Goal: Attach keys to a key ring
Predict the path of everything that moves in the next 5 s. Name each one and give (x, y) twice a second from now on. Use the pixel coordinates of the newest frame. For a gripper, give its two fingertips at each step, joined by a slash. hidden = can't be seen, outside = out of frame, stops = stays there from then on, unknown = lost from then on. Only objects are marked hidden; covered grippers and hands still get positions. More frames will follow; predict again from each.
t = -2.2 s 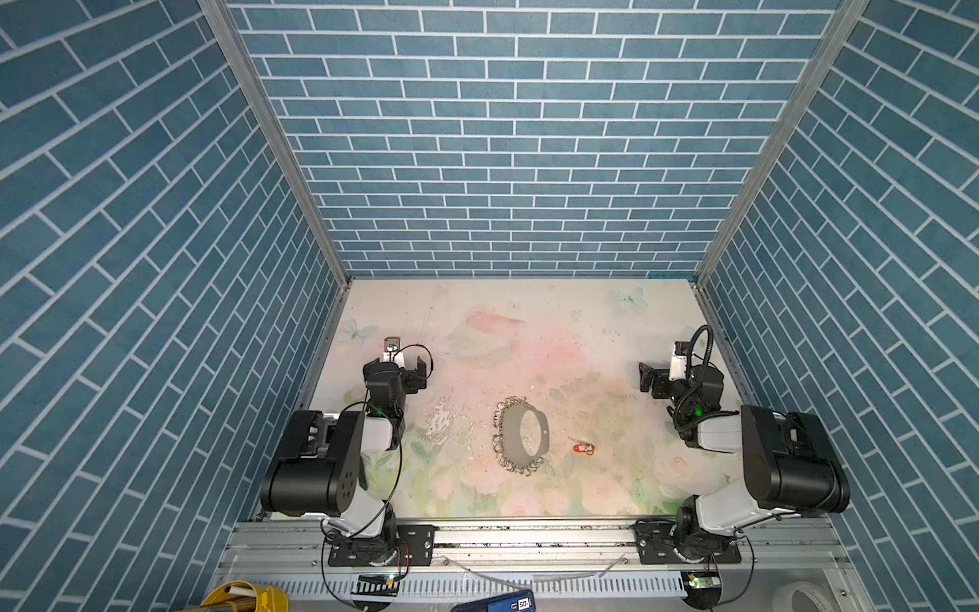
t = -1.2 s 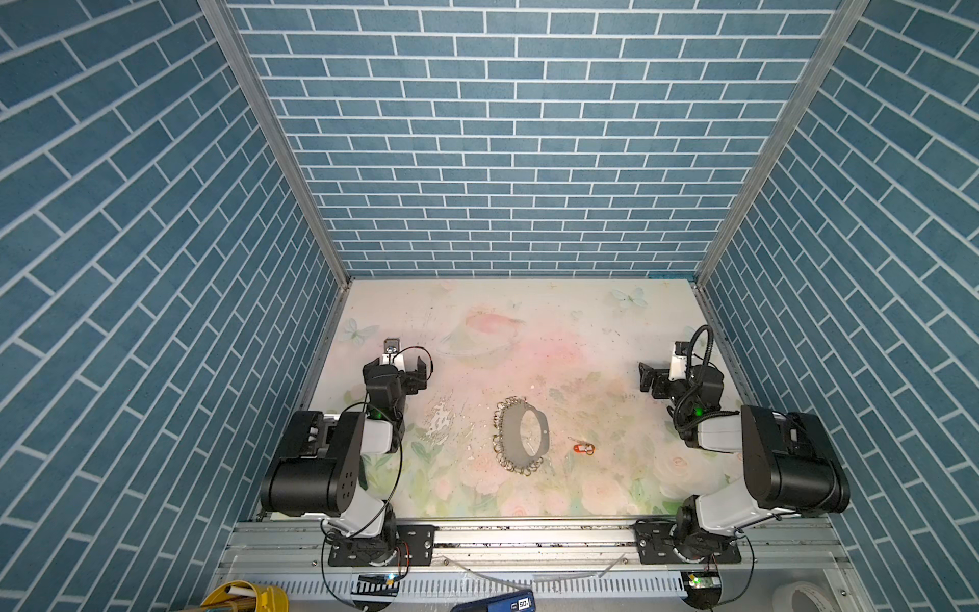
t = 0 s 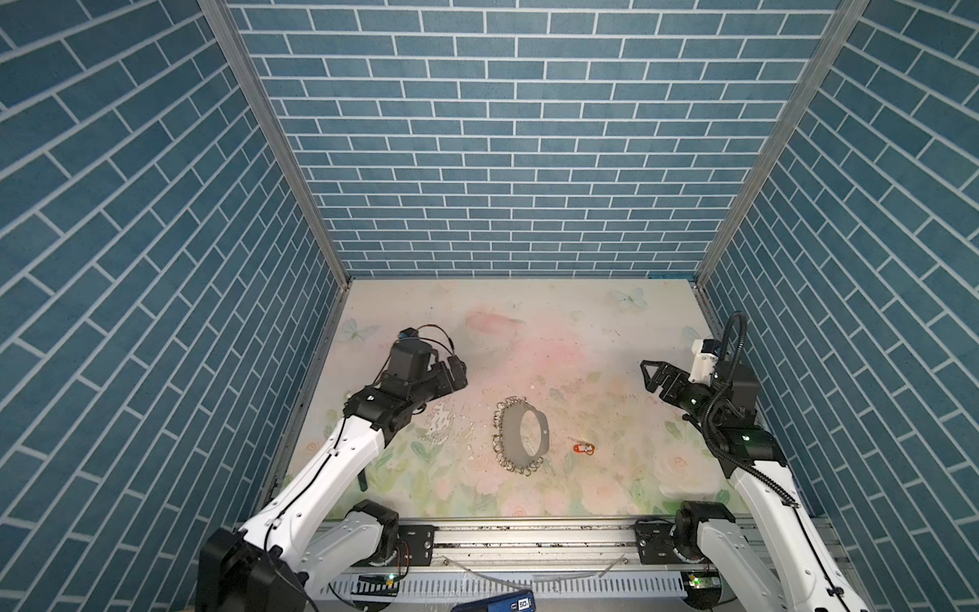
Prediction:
metal key ring plate with small rings: (520, 435) (520, 435) (520, 435) (517, 438) (444, 433) (442, 431) (448, 430) (480, 415) (486, 412) stops
robot's left gripper: (429, 379)/(464, 366) (494, 424)/(532, 424) (526, 430)/(555, 432) (519, 435)/(548, 440) (450, 419)/(478, 420) (455, 399)/(479, 396) (467, 396)/(489, 393) (518, 397)/(537, 402) (479, 402)/(501, 404) (462, 425)/(481, 422) (458, 423)/(478, 420)
robot's right gripper: (643, 363)/(671, 377) (625, 384)/(653, 398) (622, 386)/(652, 401) (623, 386)/(653, 401) (610, 393)/(641, 405) (599, 388)/(630, 397) (606, 390)/(638, 399) (616, 389)/(649, 399) (586, 395)/(611, 399) (525, 398)/(536, 398) (519, 410)/(525, 409)

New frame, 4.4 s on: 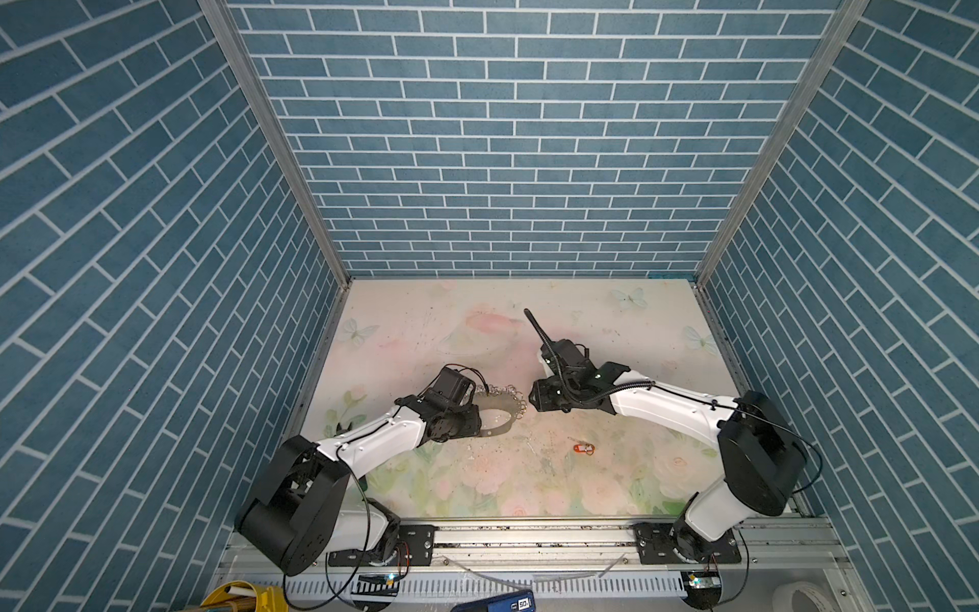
metal key ring plate with small rings: (488, 412) (487, 411) (487, 411) (486, 410) (490, 406) (500, 402) (520, 408) (533, 420) stops
robot's left gripper: (460, 426)/(480, 423) (459, 423)/(479, 420) (458, 422)/(478, 419) (458, 421)/(478, 418) (457, 411)/(478, 409) (481, 386)/(494, 388) (504, 372)/(512, 377) (513, 371)/(519, 378) (527, 390)/(530, 398) (533, 399)/(535, 407) (537, 407)/(537, 407)
robot's right gripper: (531, 398)/(544, 397) (518, 407)/(525, 407) (521, 415)/(525, 415) (518, 413)/(520, 413) (518, 409)/(518, 409) (521, 390)/(522, 390) (537, 393)/(537, 393) (541, 396)/(541, 396) (540, 403)/(541, 402) stops

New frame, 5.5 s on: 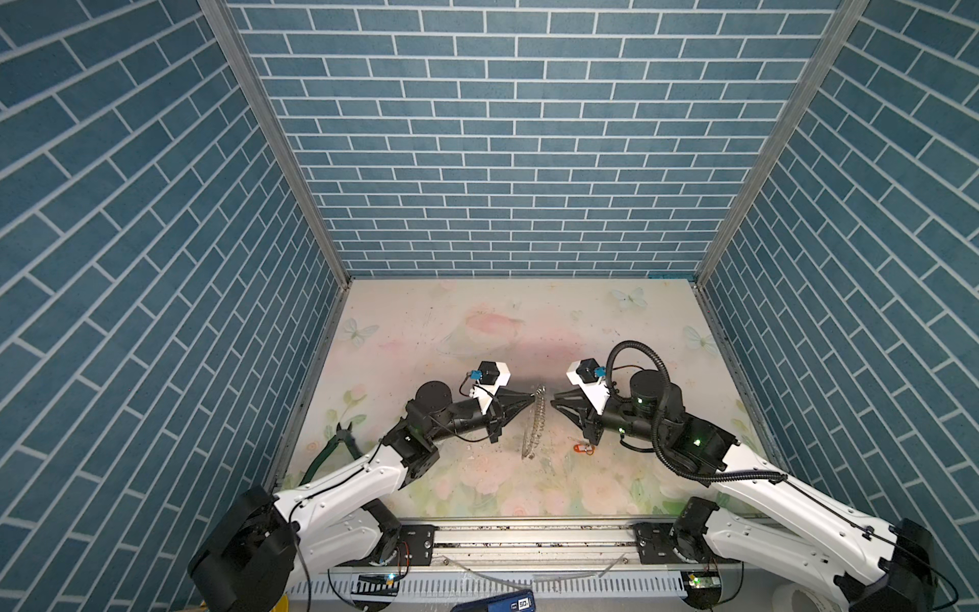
metal key ring plate with small rings: (534, 422) (533, 414) (531, 417) (523, 421) (531, 430) (530, 435) (533, 434) (540, 431) (541, 429) (553, 424) (549, 424)
robot's right gripper: (552, 402)/(555, 398) (564, 408)/(567, 402) (560, 413)/(563, 406) (555, 412)/(558, 403) (544, 416)/(546, 409) (542, 418)/(542, 413) (541, 418)/(541, 416) (541, 416)/(541, 413) (551, 409)/(551, 409) stops

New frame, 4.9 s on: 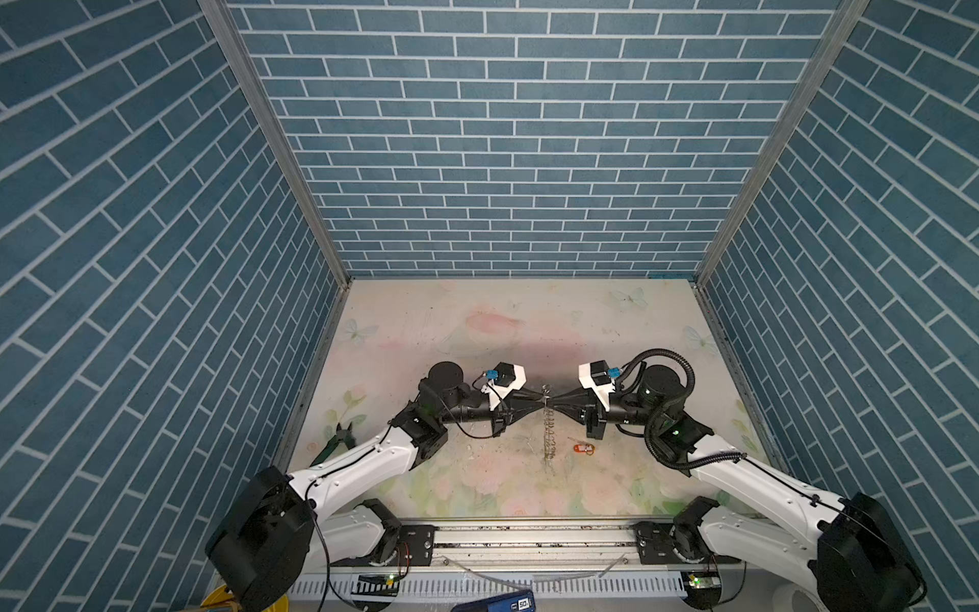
metal key ring plate with small rings: (549, 424) (549, 429) (539, 430) (525, 430) (534, 438) (531, 437) (537, 432) (537, 428) (537, 425) (537, 427) (542, 415)
robot's left gripper: (543, 398)/(545, 405) (545, 403)/(546, 408) (547, 402)/(547, 402) (539, 396)/(539, 396) (538, 413)/(538, 413) (540, 419)/(540, 419) (540, 419)/(540, 419) (543, 399)/(544, 409) stops
robot's right gripper: (547, 403)/(547, 403) (548, 407)/(548, 406) (550, 414)/(550, 409) (557, 414)/(558, 406) (546, 423)/(546, 416) (543, 423)/(544, 417) (542, 421)/(542, 420) (555, 399)/(556, 399) stops

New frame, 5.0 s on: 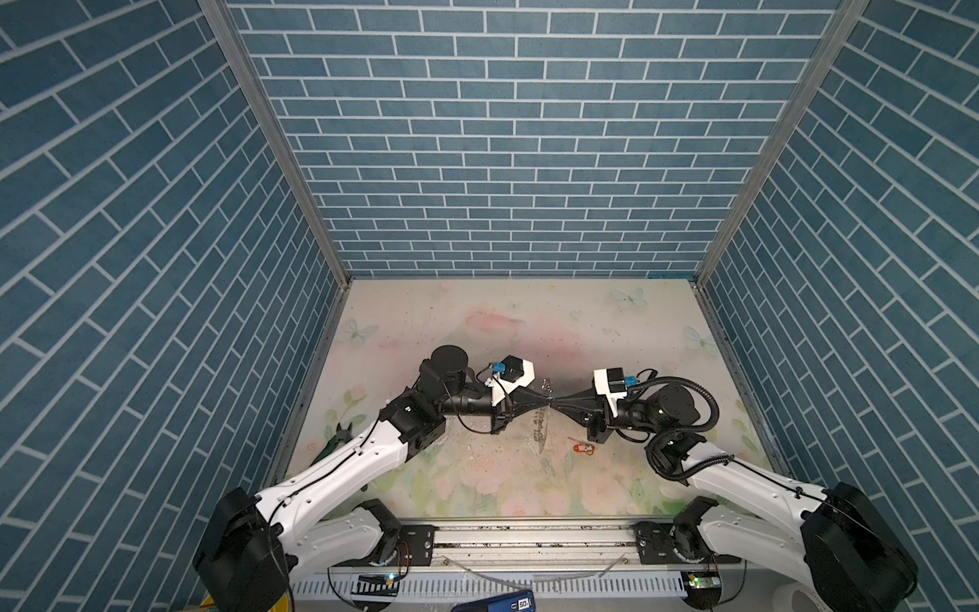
metal key ring plate with small rings: (541, 415) (545, 415) (534, 437) (533, 429) (540, 435) (549, 429) (543, 423) (540, 435) (537, 444) (539, 440) (541, 436)
robot's left gripper: (548, 401)/(548, 401) (543, 392)/(543, 392) (539, 415)/(539, 415) (540, 418)/(540, 418) (540, 410)/(541, 417) (544, 400)/(545, 407) (548, 401)/(548, 401) (545, 404)/(545, 404) (543, 417)/(543, 417) (544, 422)/(544, 422) (543, 414)/(543, 417)
robot's right gripper: (552, 402)/(552, 402) (556, 414)/(557, 408) (550, 416)/(550, 408) (543, 419)/(543, 415) (546, 409)/(546, 408) (553, 400)/(553, 400) (552, 401)/(552, 401) (555, 412)/(555, 407) (555, 423)/(555, 415) (548, 425)/(548, 419) (548, 422)/(548, 421)

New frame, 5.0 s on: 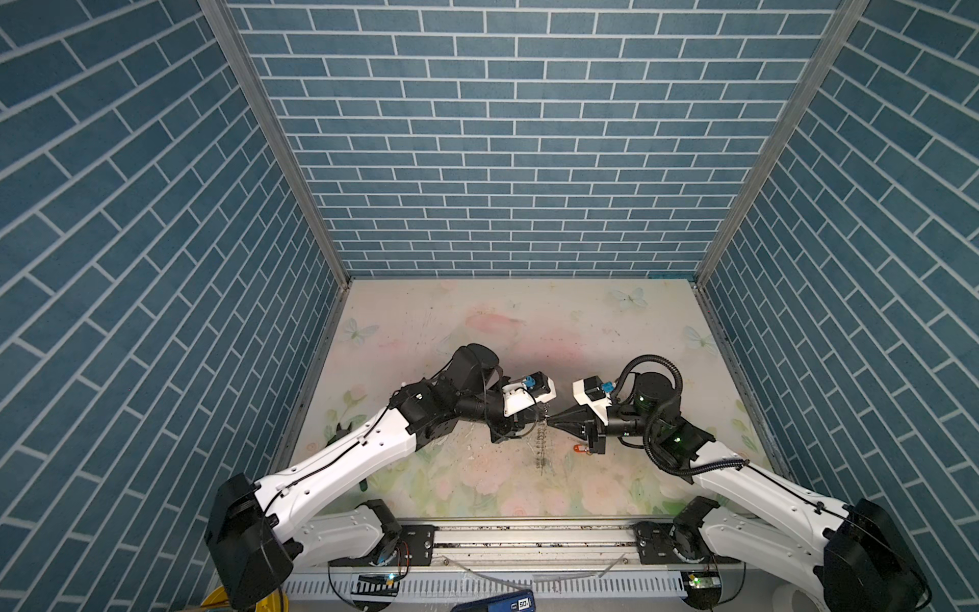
robot's right gripper: (548, 422)/(548, 421) (551, 409)/(551, 408) (554, 413)/(554, 413) (553, 410)/(553, 410) (555, 417)/(555, 414) (554, 424)/(554, 419) (554, 425)/(554, 418) (553, 423)/(553, 422) (553, 421)/(553, 420) (558, 404)/(558, 404) (556, 406)/(556, 406)

